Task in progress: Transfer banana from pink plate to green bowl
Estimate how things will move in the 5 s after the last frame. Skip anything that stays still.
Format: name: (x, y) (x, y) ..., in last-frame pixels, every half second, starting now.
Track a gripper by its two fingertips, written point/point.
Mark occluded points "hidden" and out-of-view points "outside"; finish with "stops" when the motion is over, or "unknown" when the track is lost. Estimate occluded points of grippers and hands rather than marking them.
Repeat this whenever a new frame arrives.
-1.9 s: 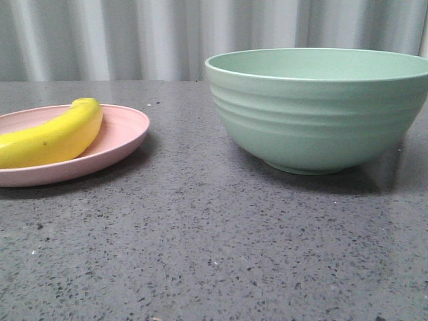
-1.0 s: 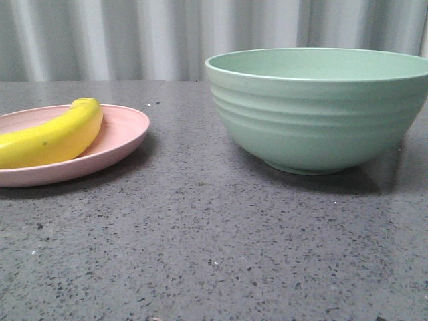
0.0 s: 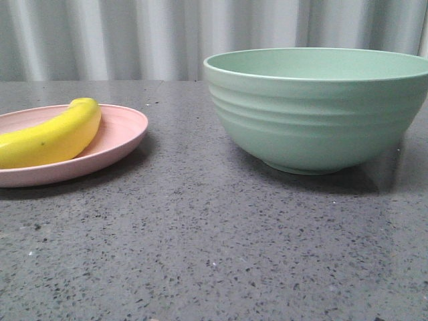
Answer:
yellow banana: (48, 138) (48, 138) (48, 138) (48, 138) (48, 138) (48, 138) (48, 138) (48, 138) (47, 136) (45, 131) (102, 82)
left gripper: outside outside outside outside outside outside outside (64, 126)/(17, 118) (68, 131)/(29, 121) (75, 139)/(48, 125) (148, 93)/(123, 80)

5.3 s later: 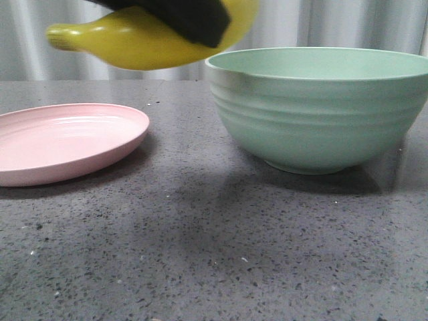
yellow banana: (160, 33) (192, 34) (194, 34) (225, 32) (270, 46) (318, 65) (323, 78) (314, 82) stops
left gripper: (219, 43)/(190, 32) (256, 42)/(226, 31) (258, 43)/(228, 32) outside outside outside outside outside outside outside outside
right gripper: outside (305, 29)/(313, 13) (291, 19)/(299, 4) outside outside (310, 31)/(358, 35) (308, 16)/(356, 24) outside outside outside outside

